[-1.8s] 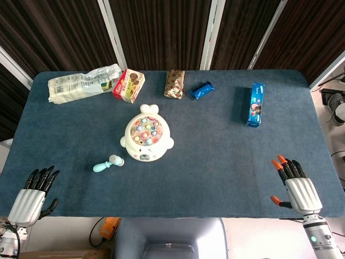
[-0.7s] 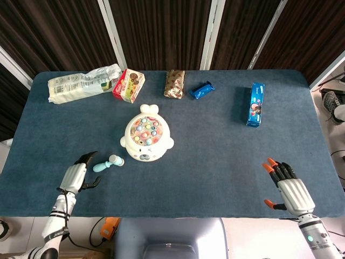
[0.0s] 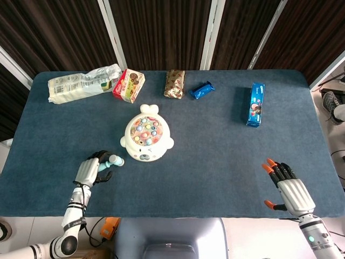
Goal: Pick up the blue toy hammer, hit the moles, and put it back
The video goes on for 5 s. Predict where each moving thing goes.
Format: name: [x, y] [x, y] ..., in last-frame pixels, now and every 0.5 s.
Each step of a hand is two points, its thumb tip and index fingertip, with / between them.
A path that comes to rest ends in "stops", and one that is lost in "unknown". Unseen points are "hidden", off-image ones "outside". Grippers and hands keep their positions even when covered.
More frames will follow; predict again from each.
light blue toy hammer: [109, 163] [109, 163] [109, 163] [109, 163] [109, 163] [109, 163] [109, 163] [107, 158] [101, 149] [103, 140] [120, 133]
left robot hand: [112, 172]/[110, 153] [114, 168]/[111, 155] [114, 167]/[111, 155] [112, 166]/[111, 155] [114, 166]/[111, 155] [112, 166]/[110, 155] [111, 166]/[110, 157] [107, 161]/[107, 153] [101, 153]/[100, 145] [102, 144]/[102, 136] [119, 137]/[119, 129]

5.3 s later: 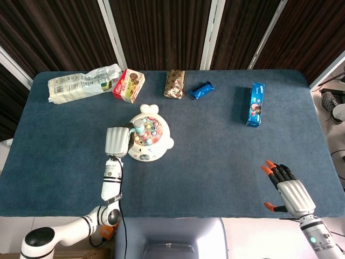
light blue toy hammer: [133, 129] [140, 128] [140, 130] [137, 128] [132, 123] [132, 125] [132, 127] [121, 140] [110, 148] [110, 152] [108, 154]
left robot hand: [133, 133]/[132, 125] [140, 131]/[139, 124] [140, 133]/[140, 126] [137, 130]/[137, 123] [132, 126]/[131, 118] [132, 128]/[132, 120] [131, 130]/[132, 123] [120, 143]/[121, 135] [109, 151]/[109, 144] [109, 154]/[109, 147] [107, 156]/[108, 149]

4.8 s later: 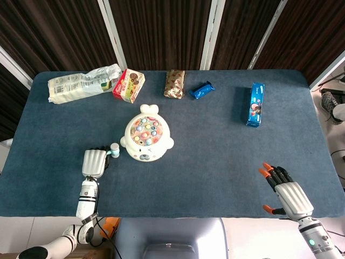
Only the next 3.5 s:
left robot hand: [108, 155]/[108, 148] [106, 158]/[107, 150] [106, 159]/[105, 150] [105, 160]/[105, 149] [108, 161]/[108, 143] [108, 160]/[107, 141] [109, 158]/[106, 139] [107, 160]/[103, 137]

